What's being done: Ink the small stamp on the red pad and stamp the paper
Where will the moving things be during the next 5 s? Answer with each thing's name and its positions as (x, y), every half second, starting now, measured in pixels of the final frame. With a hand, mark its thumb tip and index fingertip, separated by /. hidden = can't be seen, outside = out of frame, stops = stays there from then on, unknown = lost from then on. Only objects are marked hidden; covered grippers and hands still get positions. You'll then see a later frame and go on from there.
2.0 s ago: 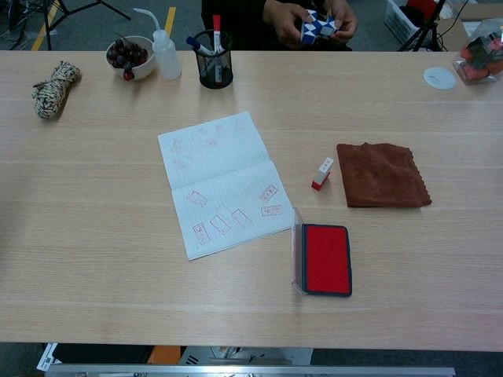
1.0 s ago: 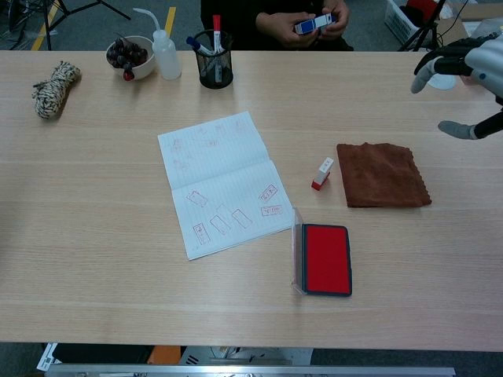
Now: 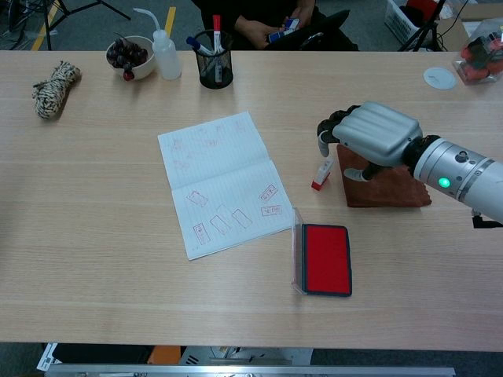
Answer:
small white and red stamp: (322, 174) (322, 174) (322, 174) (322, 174) (322, 173) (334, 179) (346, 205) (336, 240) (331, 247) (329, 247) (329, 228)
blue and white twist puzzle: (284, 31) (277, 31) (279, 31) (279, 27) (280, 29) (277, 36) (272, 39) stops
silver five-fingered robot hand: (346, 173)/(325, 155) (337, 173)/(319, 157) (333, 175)/(319, 162) (328, 175)/(319, 165) (327, 173)/(321, 165) (340, 180)/(334, 172) (352, 206)/(345, 198) (343, 239)/(334, 232) (336, 245)/(329, 239) (333, 247)/(326, 240) (334, 228)/(326, 221)
human hand on the left: (279, 30)/(270, 42) (281, 35)/(270, 44) (275, 38)/(267, 46) (273, 25)/(271, 40) (274, 19)/(277, 37) (276, 26)/(273, 41) (277, 31)/(271, 43) (279, 36)/(269, 45) stops
human hand on the right: (290, 20)/(296, 29) (290, 27)/(288, 33) (289, 27)/(288, 33) (294, 21)/(293, 29) (295, 22)/(294, 30) (295, 25)/(295, 31) stops

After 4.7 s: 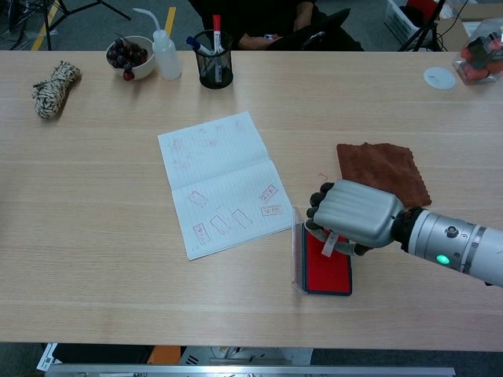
small white and red stamp: (329, 247) (329, 211) (325, 178) (281, 170) (259, 168) (247, 174) (244, 181) (245, 181) (247, 181) stops
blue and white twist puzzle: (270, 38) (276, 36) (281, 34) (280, 38) (280, 36) (280, 31) (281, 28) (280, 31) (271, 32) (266, 32) (266, 32)
silver five-fingered robot hand: (334, 246)/(326, 240) (334, 212)/(326, 204) (331, 179)/(323, 171) (286, 170)/(279, 162) (263, 168)/(256, 159) (252, 173)/(243, 164) (249, 179)/(240, 171) (250, 180)/(242, 173) (252, 180)/(243, 173) stops
human hand on the left: (277, 38)/(268, 46) (282, 33)/(273, 43) (285, 29)/(277, 40) (285, 33)/(275, 42) (285, 33)/(275, 41) (281, 25)/(278, 37) (279, 22)/(280, 36) (283, 25)/(276, 38) (270, 31)/(273, 39) (264, 33)/(275, 37) (265, 33)/(277, 35)
human hand on the right: (296, 28)/(298, 31) (295, 28)/(297, 31) (295, 28)/(297, 31) (294, 28)/(297, 31) (294, 28)/(297, 31) (294, 28)/(295, 32) (293, 27)/(293, 32) (292, 27)/(289, 33) stops

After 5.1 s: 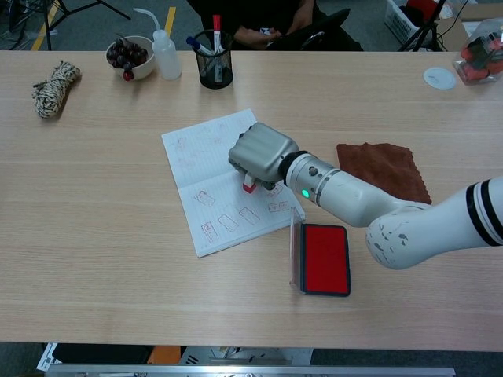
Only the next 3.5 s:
small white and red stamp: (249, 179) (253, 163) (306, 136) (313, 145) (312, 157) (314, 159) stops
blue and white twist puzzle: (266, 32) (266, 33) (266, 34) (266, 35) (271, 35) (276, 34) (280, 32) (280, 29)
silver five-fingered robot hand: (255, 180)/(246, 172) (258, 165)/(250, 156) (311, 139)/(304, 130) (318, 149)/(310, 140) (317, 159)/(309, 150) (318, 161)/(308, 150) (323, 155)/(308, 138) (339, 136)/(309, 98)
human hand on the left: (265, 33)/(277, 35) (263, 34)/(275, 35) (263, 35)/(274, 37) (263, 35)/(273, 36) (268, 31)/(269, 39) (274, 27)/(270, 39) (278, 22)/(272, 37) (277, 18)/(275, 35)

